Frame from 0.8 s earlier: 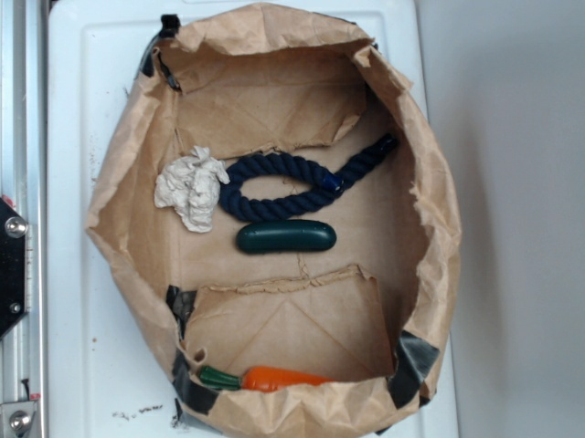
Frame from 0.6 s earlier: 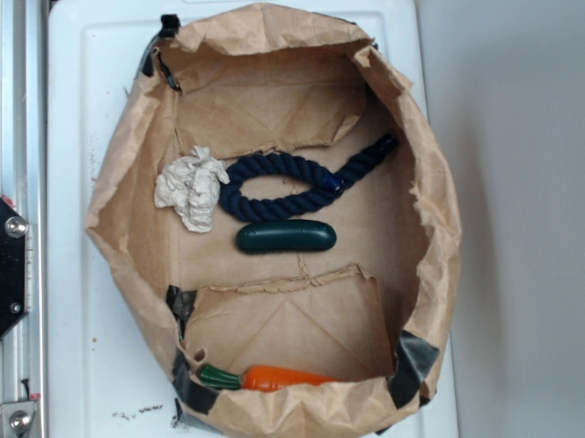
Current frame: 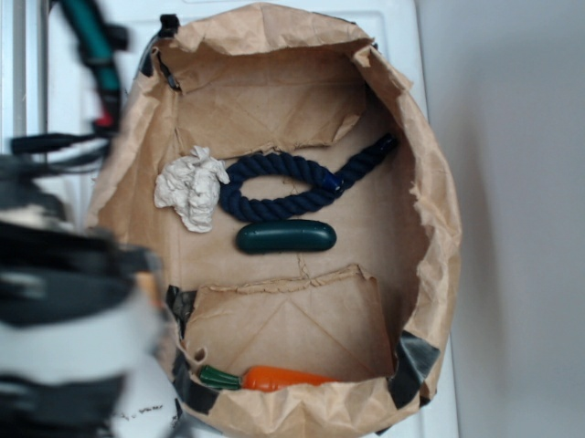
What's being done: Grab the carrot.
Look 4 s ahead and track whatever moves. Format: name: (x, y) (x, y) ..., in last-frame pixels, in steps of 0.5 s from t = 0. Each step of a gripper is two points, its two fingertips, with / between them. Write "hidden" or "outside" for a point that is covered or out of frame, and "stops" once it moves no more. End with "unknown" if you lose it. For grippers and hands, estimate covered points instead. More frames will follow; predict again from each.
orange toy carrot: (282, 381) (282, 381) (282, 381) (282, 381) (288, 385) (295, 372) (298, 365) (294, 366) (269, 274)
black robot gripper: (96, 429)/(101, 306) (224, 336)/(234, 221) (271, 257)/(282, 164) (255, 377)/(265, 295) (267, 403)/(274, 336) (273, 386)/(279, 340) (274, 378)/(278, 344) (265, 382)/(270, 346) (230, 299)/(237, 252)

